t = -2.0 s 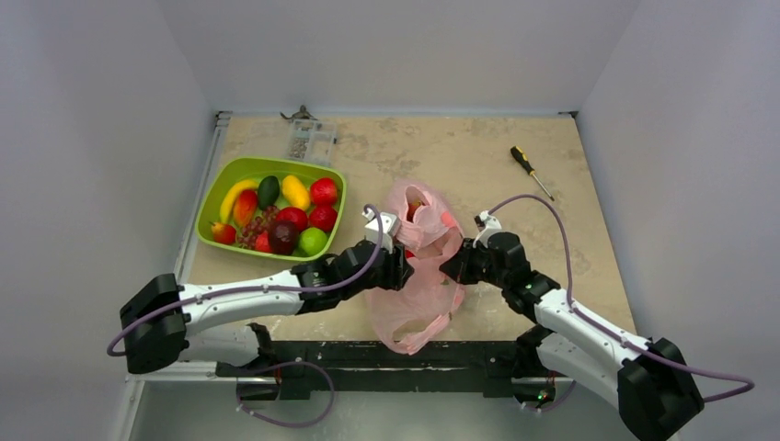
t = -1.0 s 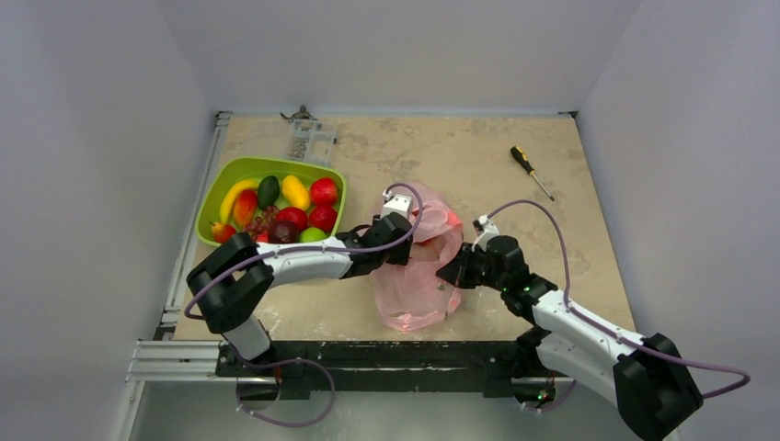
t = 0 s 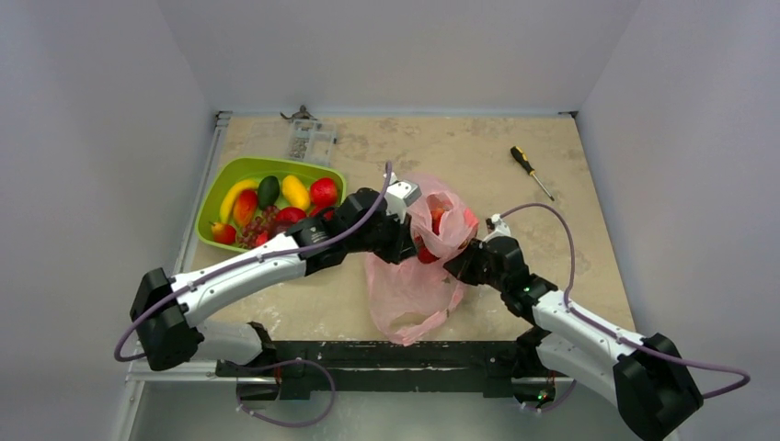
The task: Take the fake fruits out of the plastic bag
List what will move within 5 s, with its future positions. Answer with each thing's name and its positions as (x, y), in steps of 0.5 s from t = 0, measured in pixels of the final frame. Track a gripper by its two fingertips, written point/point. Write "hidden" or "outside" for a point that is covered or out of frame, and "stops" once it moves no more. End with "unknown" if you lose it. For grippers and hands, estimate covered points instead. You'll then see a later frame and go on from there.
pink plastic bag: (419, 257) (425, 237) (416, 223) (410, 229) (406, 242) (403, 255) (401, 264) (402, 264) (398, 261) (406, 258) (410, 258)
bunch of small red fruits: (430, 234) (378, 252) (300, 208) (266, 199) stops
robot's left gripper: (416, 251)/(417, 252) (366, 285)/(367, 286) (288, 226)/(290, 226) (266, 221)/(268, 220) (240, 216)/(280, 204) (300, 233)/(326, 228) (369, 281)/(380, 287) (389, 283)/(402, 290) (389, 278)/(411, 287) (391, 275)/(413, 281) (415, 254)/(431, 260)
robot's right gripper: (445, 264)/(446, 264) (456, 256)/(456, 257) (438, 231)/(439, 232) (439, 230)/(440, 231) (442, 236)/(443, 236) (435, 253)/(436, 253) (424, 264)/(440, 265) (423, 260)/(449, 277) (414, 255)/(438, 274) (427, 270)/(428, 270) (431, 260)/(431, 260)

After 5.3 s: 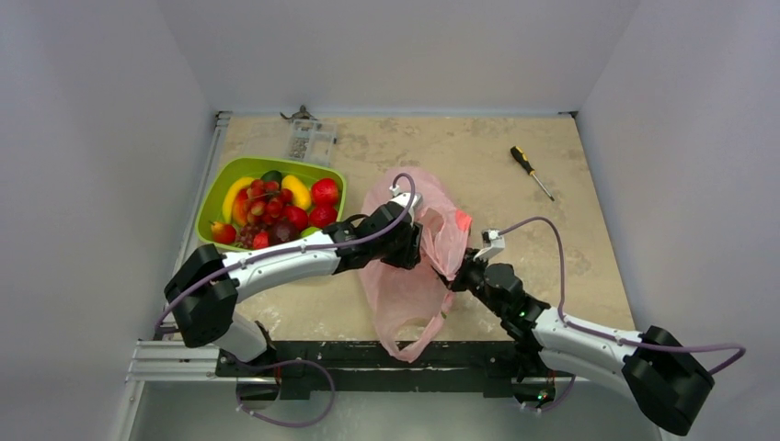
pink plastic bag: (412, 258) (412, 258) (412, 258) (412, 258) (407, 270) (405, 275) (415, 260) (427, 240) (427, 226) (428, 230) (426, 234)
red apple: hidden hidden hidden (397, 258) (405, 275) (406, 276) (406, 258) (407, 236) (403, 226) stops
robot's left gripper: (405, 254)/(419, 259) (399, 249)/(409, 253) (399, 245)/(405, 246) (391, 253)/(411, 261) (386, 263)/(416, 277) (381, 278)/(407, 292) (403, 225)/(433, 239) (393, 256)/(413, 266) (387, 240)/(409, 248) (388, 258)/(408, 264) (388, 262)/(407, 267)
robot's right gripper: (432, 263)/(433, 263) (433, 265)/(434, 265) (433, 265)/(434, 265) (433, 266)/(434, 266) (432, 269)/(433, 269) (433, 270)/(434, 270) (449, 224)/(450, 225) (436, 248)/(458, 252) (427, 232)/(455, 244) (439, 235)/(473, 239) (431, 233)/(465, 230)

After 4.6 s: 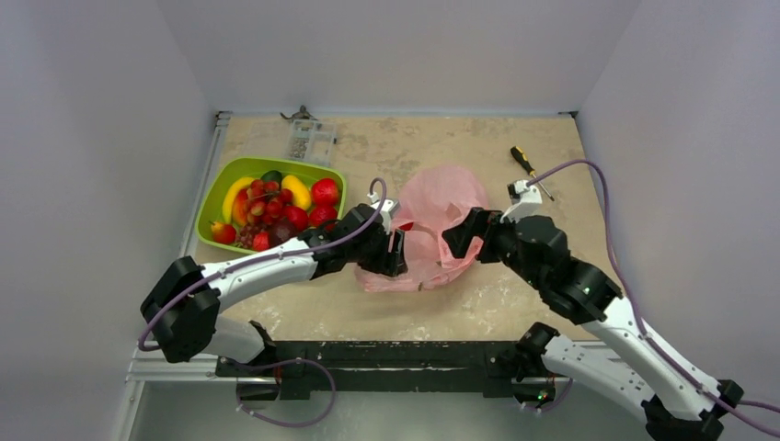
pink plastic bag: (429, 231) (425, 235) (425, 235) (421, 233) (420, 235) (418, 238) (421, 239) (429, 240) (432, 241) (472, 231) (500, 232)
red apple: (403, 228) (403, 228) (403, 228) (399, 224) hidden hidden hidden hidden (412, 234) (343, 214) hidden
robot's left gripper: (387, 263)/(406, 268) (389, 263)/(408, 267) (390, 264)/(409, 268) (385, 260)/(402, 266) (393, 236)/(408, 240) (395, 218)/(411, 221) (391, 213)/(418, 219) (398, 218)/(419, 225) (397, 225)/(415, 235) (328, 210)/(352, 217) (299, 188)/(324, 189)
robot's right gripper: (443, 232)/(477, 231) (433, 246)/(465, 245) (428, 250)/(454, 257) (433, 218)/(434, 219) (425, 208)/(425, 209) (428, 208)/(429, 209) (430, 207)/(430, 208) (435, 208)/(436, 209) (453, 214)/(454, 215) (485, 204)/(486, 205) (471, 204)/(503, 215)

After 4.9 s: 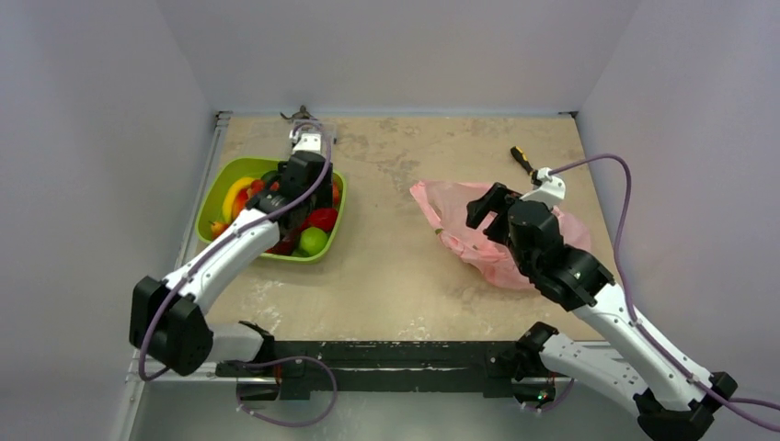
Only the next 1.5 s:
robot's left gripper: (298, 192)/(323, 193) (288, 194)/(314, 194) (279, 195)/(318, 191) (262, 192)/(301, 188)
robot's right gripper: (471, 203)/(502, 214) (499, 204)/(532, 211) (507, 207)/(542, 213) (536, 204)/(572, 213)

